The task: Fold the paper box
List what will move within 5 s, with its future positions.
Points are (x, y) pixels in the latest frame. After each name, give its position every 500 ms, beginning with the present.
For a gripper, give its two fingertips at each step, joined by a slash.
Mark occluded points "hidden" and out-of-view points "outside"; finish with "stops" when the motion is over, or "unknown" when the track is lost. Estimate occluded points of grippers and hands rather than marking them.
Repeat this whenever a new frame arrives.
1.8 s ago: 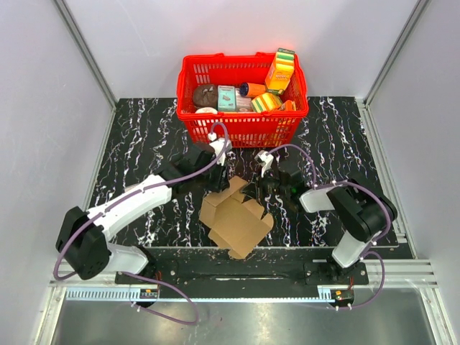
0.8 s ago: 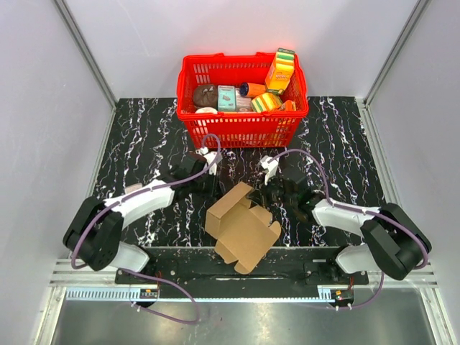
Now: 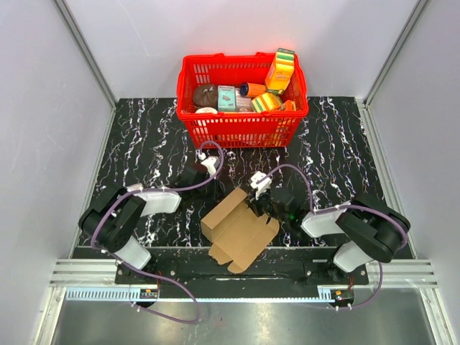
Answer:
robot's left gripper: (224, 196)/(224, 196) (226, 194)/(226, 194) (227, 194)/(227, 194) (227, 194)/(227, 194) (227, 194)/(227, 194) (213, 188)/(215, 188) (198, 176)/(200, 176) (196, 180)/(199, 180) stops
robot's right gripper: (244, 198)/(244, 198) (240, 203)/(242, 201) (238, 201)/(243, 196) (239, 196)/(241, 195) (237, 197)/(241, 194) (244, 199)/(251, 192) (266, 194)/(277, 195) (256, 227)/(271, 235) (256, 245)/(271, 252) (252, 244)/(262, 250) (247, 248)/(250, 250)

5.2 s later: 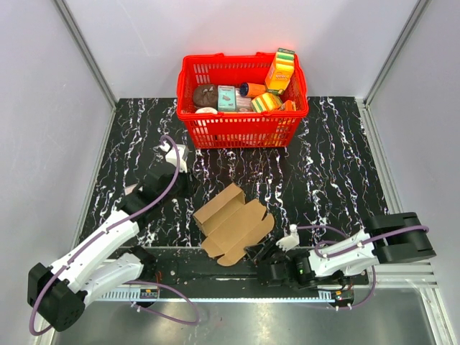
brown cardboard box: (232, 224) (232, 221) (272, 203) (282, 192) (270, 189) (252, 190) (240, 192) (246, 199) stops
robot's left gripper: (196, 181)/(199, 182) (196, 181)/(199, 181) (187, 172)/(190, 172) (176, 165)/(179, 166) (175, 164)/(178, 165) (175, 164)/(178, 164) (178, 162)/(181, 162) (178, 164)/(181, 164) (169, 162)/(183, 163) (160, 179)/(176, 172) (163, 190)/(175, 182)
robot's right gripper: (246, 248)/(247, 249) (248, 242)/(248, 242) (279, 216)/(279, 216) (296, 208)/(296, 208) (286, 208)/(286, 208) (273, 188)/(273, 188) (262, 184)/(262, 184) (261, 188)/(261, 188) (261, 174)/(268, 165) (254, 164)/(264, 158) (260, 175)/(271, 168)

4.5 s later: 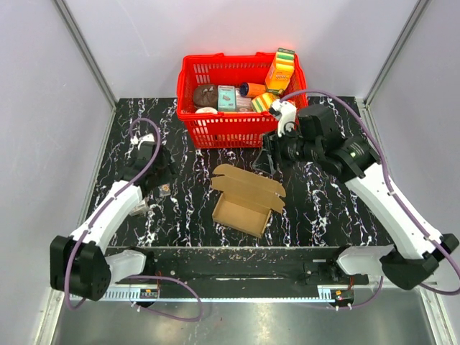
small clear plastic bag: (165, 190) hidden hidden hidden (168, 183) stops
robot's left gripper: (161, 179)/(176, 173) (162, 191)/(174, 183) (159, 195)/(168, 188) (159, 195)/(167, 188) (160, 193)/(167, 188) (164, 190)/(164, 190) (162, 190)/(163, 190) (157, 190)/(172, 183) (163, 195)/(170, 187) (163, 196)/(169, 186) (164, 191)/(168, 184)
robot's right gripper: (254, 165)/(264, 159) (260, 175)/(271, 169) (259, 177)/(269, 171) (258, 178)/(269, 172) (258, 179)/(269, 172) (259, 180)/(270, 173) (259, 182)/(270, 175) (258, 184)/(269, 177) stops

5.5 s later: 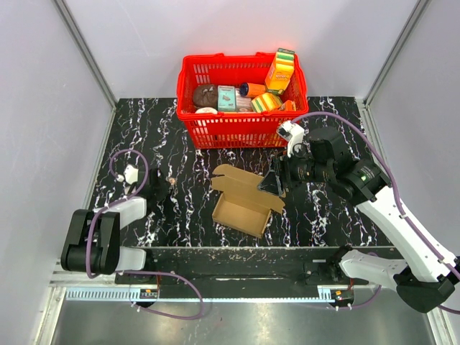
small clear plastic bag: (170, 182) (171, 181) (170, 180) (169, 179) (188, 193) (208, 204) (227, 216) (232, 218) stops
robot's left gripper: (164, 187)/(167, 183) (165, 186)/(165, 186) (163, 178)/(163, 178) (164, 178)/(164, 178) (204, 191)/(204, 191) (239, 204)/(239, 204) (234, 196)/(243, 197) (206, 173)/(216, 172) (182, 177)/(192, 174) (196, 175)/(198, 175) (206, 178)/(206, 178)
robot's right gripper: (259, 186)/(270, 179) (260, 187)/(270, 179) (263, 189)/(273, 181) (263, 191)/(274, 184) (265, 189)/(276, 183) (270, 188)/(282, 181) (273, 189)/(286, 181) (278, 185)/(297, 180) (292, 186)/(309, 188) (301, 202)/(301, 202) (290, 208)/(290, 208)

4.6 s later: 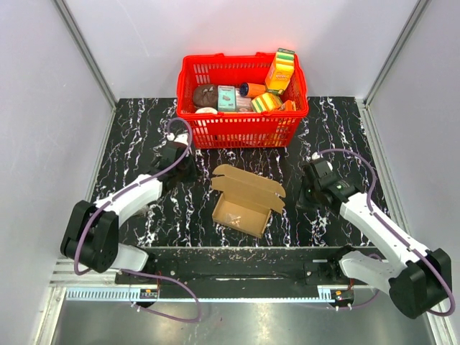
small clear plastic bag: (232, 218) (232, 218) (232, 218) (232, 219) (234, 220) (235, 221) (237, 223) stops
robot's left gripper: (200, 174)/(200, 174) (207, 178)/(207, 178) (214, 180)/(214, 180) (214, 185)/(214, 185) (215, 191)/(215, 191) (222, 193)/(222, 193) (223, 195)/(223, 195) (226, 195)/(226, 195) (220, 197)/(220, 197) (215, 191)/(215, 191) (192, 145)/(199, 144)
robot's right gripper: (298, 205)/(298, 205) (288, 208)/(288, 208) (283, 211)/(283, 211) (280, 211)/(280, 211) (276, 211)/(276, 211) (273, 208)/(273, 208) (271, 208)/(271, 208) (270, 207)/(270, 207) (271, 208)/(271, 208) (269, 203)/(269, 203) (291, 155)/(301, 156)

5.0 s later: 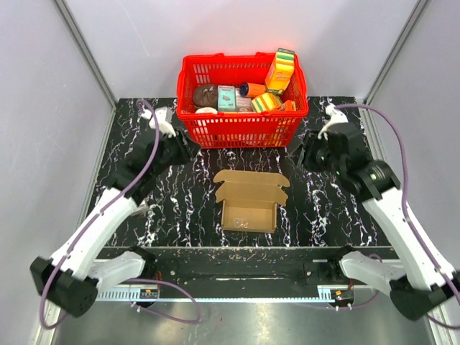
brown cardboard box: (250, 201) (250, 201) (249, 208) (249, 210) (249, 211) (249, 213) (249, 214) (249, 218) stops
robot's left gripper: (193, 147)/(199, 146) (206, 160)/(213, 159) (221, 186)/(228, 184) (221, 187)/(232, 184) (217, 191)/(233, 186) (214, 196)/(233, 191) (219, 200)/(237, 195) (216, 204)/(236, 199) (209, 204)/(229, 199) (211, 206)/(231, 200) (218, 208)/(238, 202)
robot's right gripper: (291, 156)/(300, 157) (294, 165)/(308, 168) (280, 180)/(294, 184) (274, 184)/(288, 190) (272, 185)/(287, 194) (270, 188)/(286, 199) (268, 192)/(283, 203) (266, 195)/(280, 207) stops

